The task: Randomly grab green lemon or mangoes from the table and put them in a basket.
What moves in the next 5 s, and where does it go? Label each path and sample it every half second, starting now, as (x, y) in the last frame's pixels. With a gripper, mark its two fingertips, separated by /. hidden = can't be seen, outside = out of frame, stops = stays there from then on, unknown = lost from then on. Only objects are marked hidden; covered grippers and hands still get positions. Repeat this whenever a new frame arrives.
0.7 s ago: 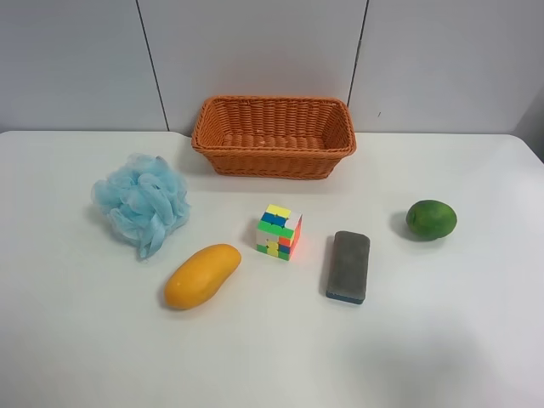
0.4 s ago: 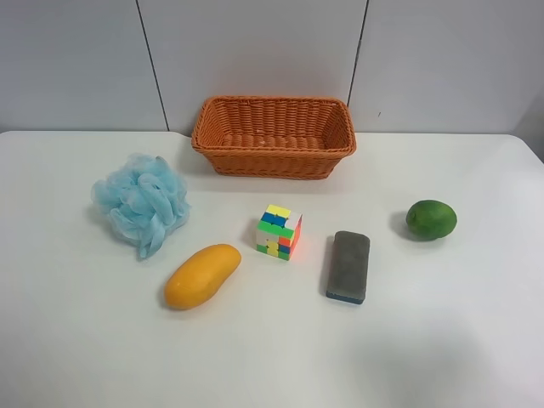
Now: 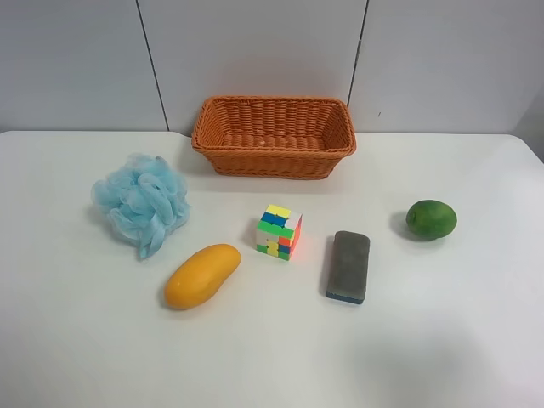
green lemon: (431, 219) (431, 219) (431, 219) (431, 219) (431, 219) (431, 219) (431, 219) (431, 219) (440, 210) (472, 172) (406, 99)
black robot gripper: outside outside outside outside outside (419, 235)/(455, 200) (417, 246)/(446, 206) (418, 244)/(443, 209) (423, 232)/(455, 203) (442, 190)/(496, 166) (377, 118)/(431, 91)

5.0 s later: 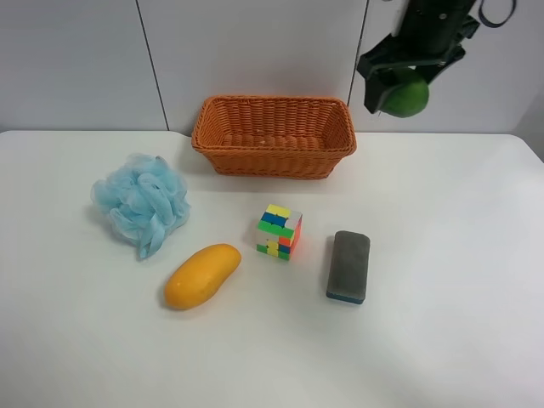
green lemon: (400, 94) (312, 95) (292, 114) (280, 137) (255, 129) (251, 133) stops
black robot gripper: (371, 112)/(426, 85) (290, 111)/(334, 92) (272, 128)/(313, 111) (260, 138)/(308, 119) (261, 136)/(311, 116) (301, 84)/(362, 59) (387, 61)/(467, 29) outside outside outside outside

